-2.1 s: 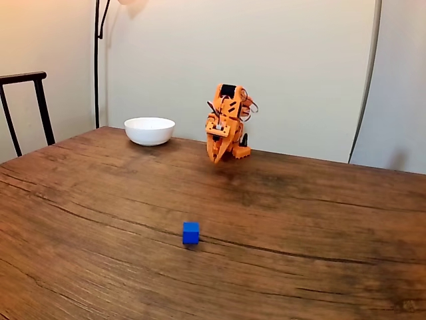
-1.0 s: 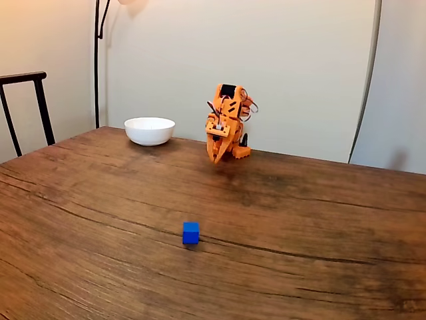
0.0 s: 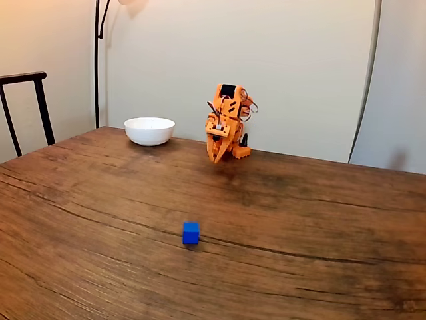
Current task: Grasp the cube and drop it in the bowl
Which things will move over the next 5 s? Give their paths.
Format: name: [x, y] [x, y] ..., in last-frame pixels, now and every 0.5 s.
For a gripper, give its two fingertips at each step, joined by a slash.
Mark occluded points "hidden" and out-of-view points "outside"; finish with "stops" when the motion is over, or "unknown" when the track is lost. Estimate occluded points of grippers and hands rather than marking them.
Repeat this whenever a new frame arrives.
gripper: [213, 158]/[213, 158] [213, 158]/[213, 158] [213, 158]/[213, 158] [213, 158]/[213, 158] [213, 158]/[213, 158] [214, 157]/[214, 157] [218, 126]/[218, 126] [218, 88]/[218, 88] [202, 98]/[202, 98] [196, 123]/[190, 125] [198, 162]/[179, 165]

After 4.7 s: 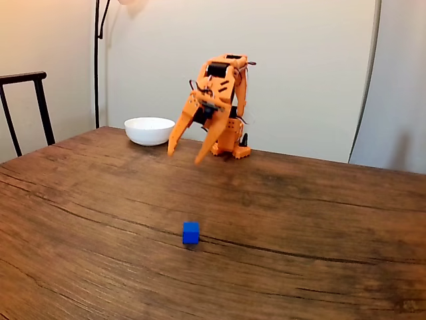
blue cube: [191, 233] [191, 233] [191, 233] [191, 233] [191, 233] [194, 234] [198, 234] [198, 229] [192, 185] [172, 137] [151, 101]
gripper: [195, 142]/[178, 145] [204, 181]/[182, 184] [206, 202]/[169, 204] [205, 216]/[166, 215] [204, 221]/[163, 218] [207, 224]/[189, 223] [207, 224]/[196, 223] [209, 209]/[196, 209] [207, 167]/[195, 169] [183, 121]/[173, 123] [149, 91]/[142, 93]

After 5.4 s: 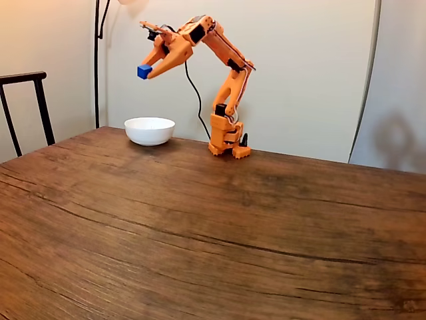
blue cube: [144, 72] [150, 76] [152, 95] [149, 119] hidden hidden hidden hidden hidden hidden hidden
gripper: [139, 60]/[137, 63] [142, 53]/[144, 57] [141, 86]/[145, 89] [140, 106]/[144, 109] [141, 110]/[149, 115] [145, 83]/[145, 84] [181, 70]/[181, 70] [209, 71]/[209, 71] [221, 63]/[221, 63] [226, 79]/[225, 79] [219, 104]/[219, 104]

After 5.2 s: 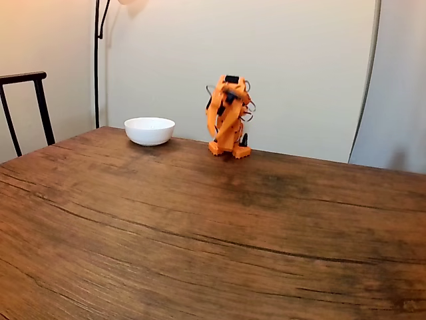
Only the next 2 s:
gripper: [217, 117]/[216, 117] [211, 132]/[211, 133] [209, 145]/[209, 145] [206, 156]/[206, 156] [207, 156]/[207, 156]

